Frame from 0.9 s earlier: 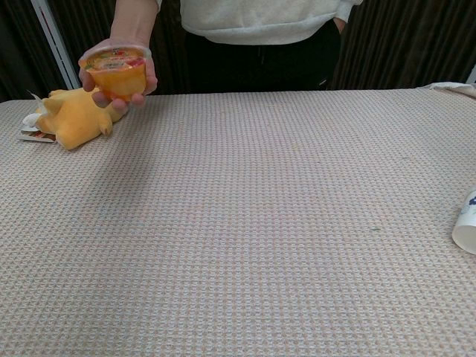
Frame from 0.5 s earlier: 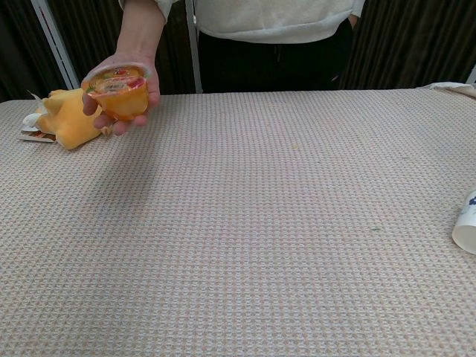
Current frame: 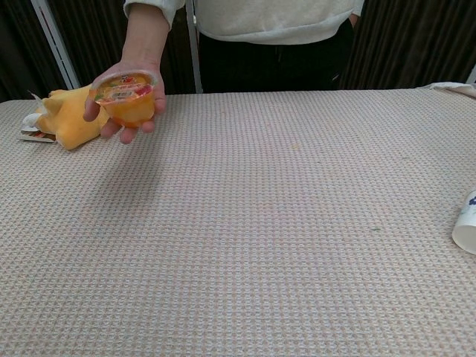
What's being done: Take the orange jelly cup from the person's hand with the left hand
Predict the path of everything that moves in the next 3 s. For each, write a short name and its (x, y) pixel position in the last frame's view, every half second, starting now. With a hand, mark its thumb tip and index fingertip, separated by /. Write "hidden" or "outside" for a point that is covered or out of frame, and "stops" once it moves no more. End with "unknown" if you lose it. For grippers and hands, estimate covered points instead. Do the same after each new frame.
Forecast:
orange jelly cup: (126, 98) (126, 100) (124, 99) (127, 93) (145, 65) (79, 98) (42, 193)
robot hand: outside outside outside (111, 120)/(164, 76) (138, 93)/(173, 63) (72, 129)/(117, 91) (34, 221)/(74, 186)
human hand: (88, 119)/(106, 136) (86, 121)/(105, 139) (86, 121)/(103, 141) (86, 121)/(106, 142) (80, 123)/(112, 144) (92, 132)/(129, 152) (92, 135)/(127, 154)

